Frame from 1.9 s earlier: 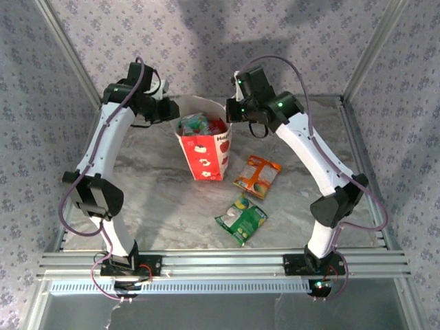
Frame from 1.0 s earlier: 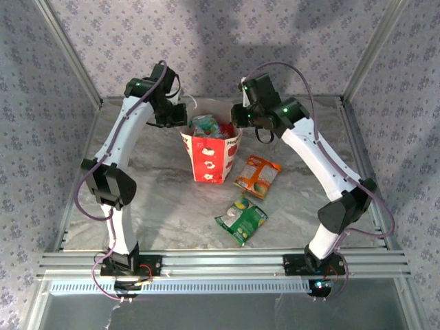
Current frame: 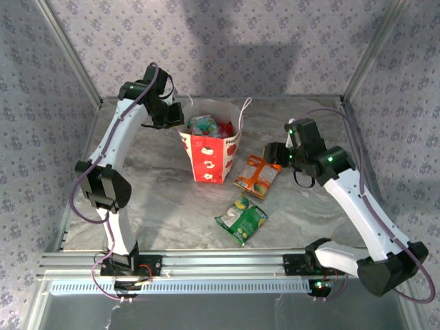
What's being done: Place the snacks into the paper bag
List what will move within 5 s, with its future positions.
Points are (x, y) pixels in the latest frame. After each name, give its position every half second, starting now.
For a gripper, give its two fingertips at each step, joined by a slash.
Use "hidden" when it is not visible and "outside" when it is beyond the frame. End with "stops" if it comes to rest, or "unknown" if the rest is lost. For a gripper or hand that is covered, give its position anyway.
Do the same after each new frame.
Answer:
green snack packet: (241, 219) (241, 219) (241, 219) (241, 219) (241, 219) (241, 219) (243, 219) (245, 216) (247, 214) (248, 212) (249, 211)
robot's right gripper: (267, 153)/(284, 155) (266, 182)/(282, 187) (262, 202)/(281, 211) (255, 212)/(275, 222) (249, 213)/(270, 222) (246, 213)/(267, 221) (248, 215)/(266, 220) (251, 210)/(260, 213) (255, 204)/(265, 206) (250, 207)/(268, 209) (246, 213)/(266, 217)

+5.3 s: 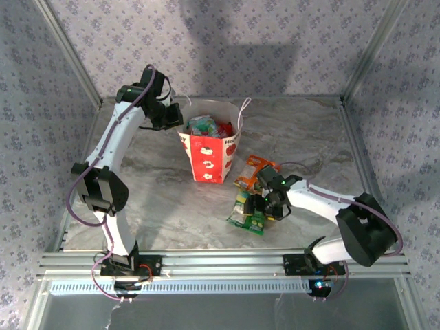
green snack packet: (248, 212) (249, 210) (250, 208) (250, 204) (248, 195) (251, 183) (257, 170) (262, 157) (267, 134) (267, 121) (245, 114)
robot's right gripper: (247, 213)/(265, 217) (249, 212)/(262, 214) (251, 210)/(260, 211) (253, 206)/(256, 206) (250, 197)/(253, 197) (255, 185)/(258, 184) (263, 172)/(266, 171) (267, 163)/(270, 162) (274, 139)/(278, 139) (272, 126)/(276, 126) (248, 111)/(251, 111)

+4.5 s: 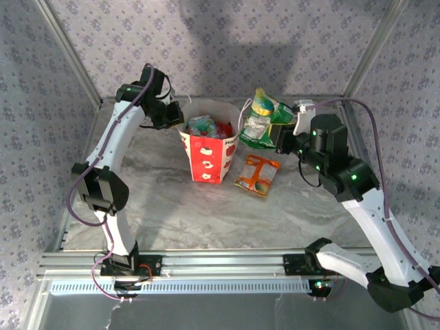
green snack packet: (267, 121) (245, 114) (224, 106) (210, 103) (208, 105) (208, 112) (210, 117) (210, 122) (207, 125) (206, 127) (205, 129)
robot's right gripper: (272, 126)/(275, 126) (247, 111)/(251, 111) (224, 106)/(227, 106) (215, 103)/(218, 103) (214, 107)/(217, 107) (212, 112)/(215, 112) (216, 118)/(219, 118) (218, 124)/(221, 124) (211, 126)/(214, 125) (209, 128)/(212, 128) (208, 131)/(211, 130)

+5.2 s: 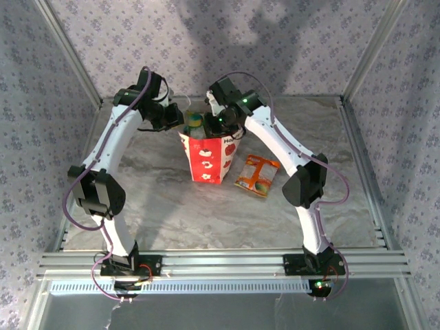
green snack packet: (204, 130) (210, 130) (215, 129) stops
robot's right gripper: (208, 133)/(212, 132) (209, 136)/(217, 135) (221, 126)/(230, 124) (218, 125)/(228, 122) (228, 116)/(239, 113) (248, 124)/(260, 122) (275, 146)/(287, 148) (279, 165)/(290, 171) (276, 171)/(288, 180) (271, 177)/(283, 187) (266, 180)/(279, 189)

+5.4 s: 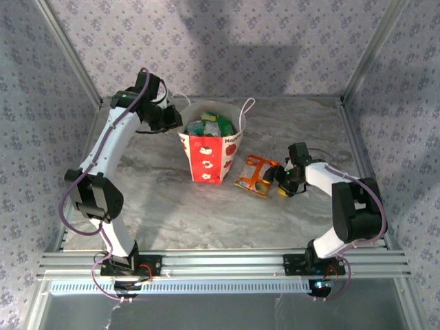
orange snack packet: (258, 176) (258, 176) (258, 176) (258, 176) (254, 176) (252, 175) (251, 175) (258, 178) (263, 172) (268, 157) (275, 153)
robot's right gripper: (264, 181)/(277, 190) (264, 181)/(277, 190) (263, 181)/(276, 189) (257, 176)/(270, 184) (257, 178)/(269, 184) (254, 179)/(256, 180) (255, 179)/(256, 179) (261, 181)/(262, 181) (265, 174)/(266, 174) (271, 161)/(272, 162) (277, 157)/(278, 158)

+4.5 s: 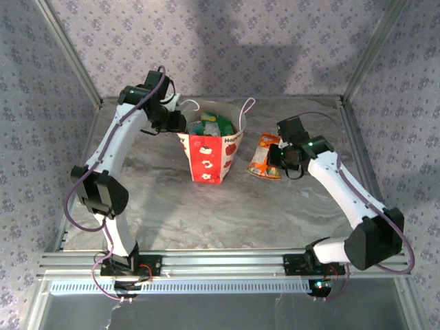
orange snack packet: (268, 157) (275, 153) (278, 144) (272, 135) (266, 127) (250, 117) (228, 107) (215, 100) (210, 101) (210, 106) (214, 111)
robot's right gripper: (271, 161)/(272, 161) (277, 157)/(278, 157) (281, 150)/(283, 150) (281, 143)/(282, 143) (274, 135)/(276, 135) (257, 127)/(258, 126) (234, 113)/(235, 113) (219, 106)/(220, 106) (214, 105)/(215, 104) (213, 110)/(214, 109) (222, 111)/(223, 111)

